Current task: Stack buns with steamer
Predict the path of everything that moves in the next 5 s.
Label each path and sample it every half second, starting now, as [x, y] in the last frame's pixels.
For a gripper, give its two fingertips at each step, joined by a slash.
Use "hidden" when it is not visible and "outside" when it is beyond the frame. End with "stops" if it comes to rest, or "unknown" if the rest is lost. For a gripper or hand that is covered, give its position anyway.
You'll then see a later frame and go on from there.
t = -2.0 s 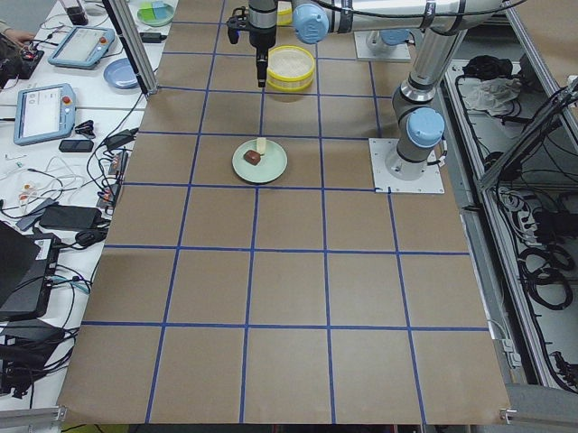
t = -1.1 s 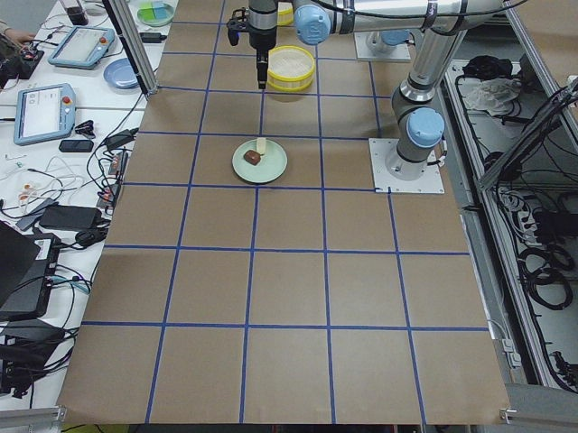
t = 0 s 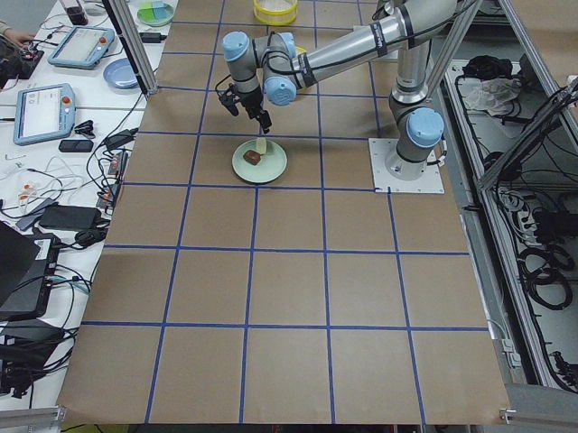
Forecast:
white bun: [261, 145] [261, 145] [261, 146] [260, 143] [257, 128] [252, 105] [262, 75] [276, 69] [286, 66] stops
left gripper: [266, 133]/[268, 125] [262, 144]/[266, 136] [263, 147]/[266, 140] [261, 143]/[264, 137] [257, 127]/[260, 121] [252, 104]/[255, 99] [262, 74]/[265, 68] [276, 68]/[279, 63] [285, 66]/[288, 61] [286, 69]/[289, 63] [285, 74]/[287, 66]

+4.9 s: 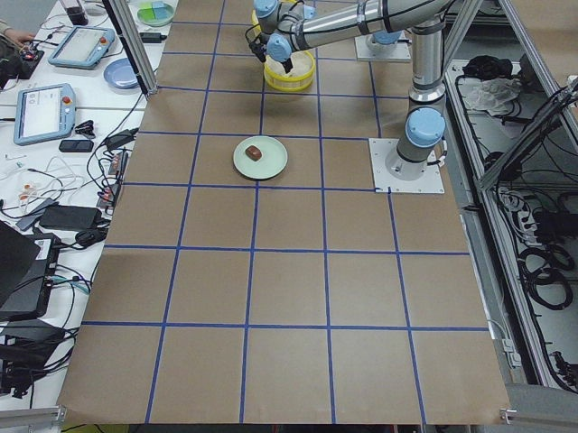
brown bun: [254, 152] [254, 152] [254, 152] [254, 152] [254, 152] [254, 152] [254, 152] [252, 151] [249, 141] [252, 95] [262, 63]
yellow steamer tier: [277, 17] [282, 27] [285, 36] [288, 45] [289, 50] stops
left gripper: [287, 72]/[290, 65] [270, 93]/[272, 86] [261, 124]/[262, 116] [254, 150]/[254, 143] [252, 157]/[255, 149] [250, 157]/[254, 149] [247, 158]/[254, 149] [247, 155]/[253, 148] [246, 144]/[250, 138] [250, 99]/[253, 93] [260, 66]/[264, 61]
right gripper: outside outside outside [281, 36]/[283, 29] [280, 39]/[283, 33] [280, 41]/[283, 34] [280, 42]/[282, 35] [277, 33]/[279, 26] [272, 14]/[274, 7] outside outside

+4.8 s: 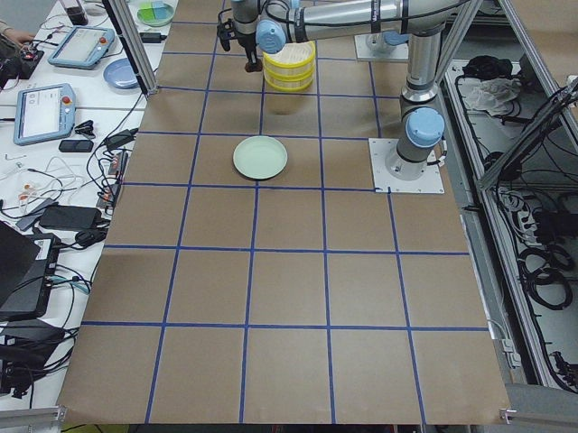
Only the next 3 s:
brown bun: [254, 67] [275, 57] [290, 53] [290, 60] stops
left gripper: [252, 70]/[256, 65] [273, 60]/[277, 55] [289, 54]/[292, 49] [294, 58]/[294, 51] [281, 64]/[282, 56] [266, 69]/[267, 62] [256, 73]/[257, 66]

